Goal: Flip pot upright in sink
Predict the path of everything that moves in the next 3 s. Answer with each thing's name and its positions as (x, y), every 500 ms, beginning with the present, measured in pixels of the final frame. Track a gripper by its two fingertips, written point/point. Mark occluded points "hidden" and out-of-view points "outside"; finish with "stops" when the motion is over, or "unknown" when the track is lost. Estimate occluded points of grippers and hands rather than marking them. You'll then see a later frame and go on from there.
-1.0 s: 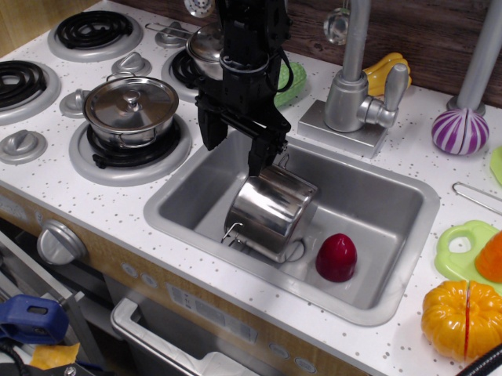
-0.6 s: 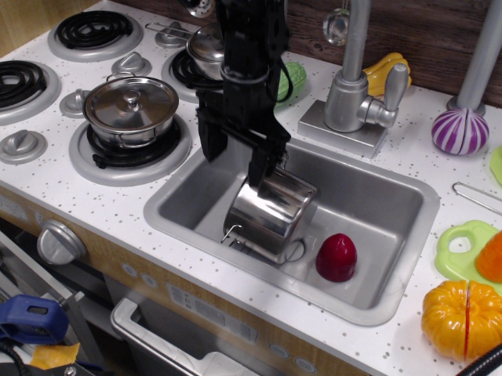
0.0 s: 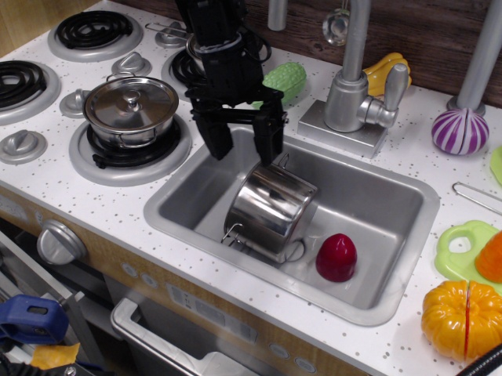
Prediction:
steel pot: (271, 211) (271, 211) (271, 211) (275, 216) (285, 220) (238, 201) (246, 206)
black gripper: (220, 158)/(267, 164) (223, 167)/(267, 168) (231, 190)/(276, 187) (239, 197)/(279, 197) (263, 207)/(287, 209) (254, 204)/(264, 208) (248, 197)/(261, 204)

